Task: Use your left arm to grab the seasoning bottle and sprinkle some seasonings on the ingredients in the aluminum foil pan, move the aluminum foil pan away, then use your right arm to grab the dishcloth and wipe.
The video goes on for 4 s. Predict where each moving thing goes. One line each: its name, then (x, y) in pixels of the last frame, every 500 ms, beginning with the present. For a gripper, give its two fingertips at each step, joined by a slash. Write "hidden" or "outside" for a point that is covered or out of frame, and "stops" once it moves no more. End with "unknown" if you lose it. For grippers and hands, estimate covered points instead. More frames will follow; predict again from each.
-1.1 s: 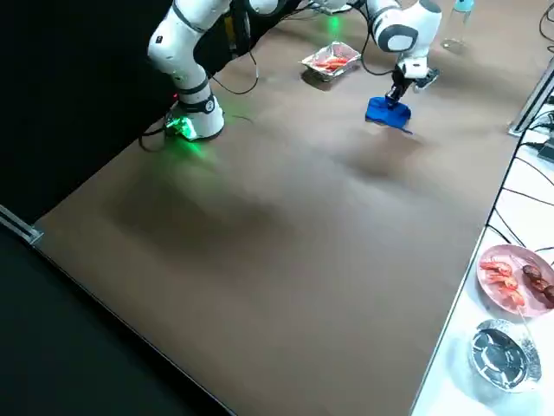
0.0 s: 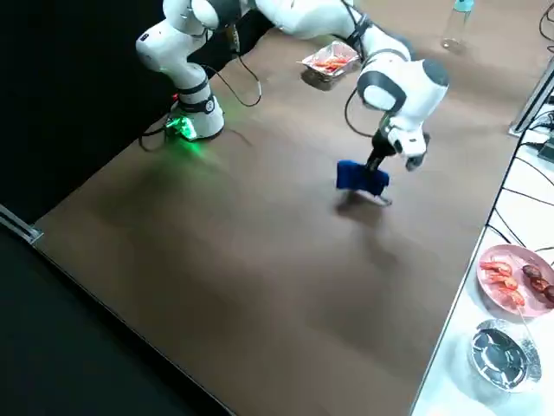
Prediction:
blue dishcloth: (362, 179) (360, 198) stops
robot's right gripper: (365, 175)/(366, 174) (364, 192)/(365, 190) (367, 194)/(368, 192) (366, 197)/(374, 182) (376, 176)/(388, 155) (374, 101)/(386, 81) (360, 60)/(371, 42) (338, 52)/(349, 35) (333, 59)/(346, 43)

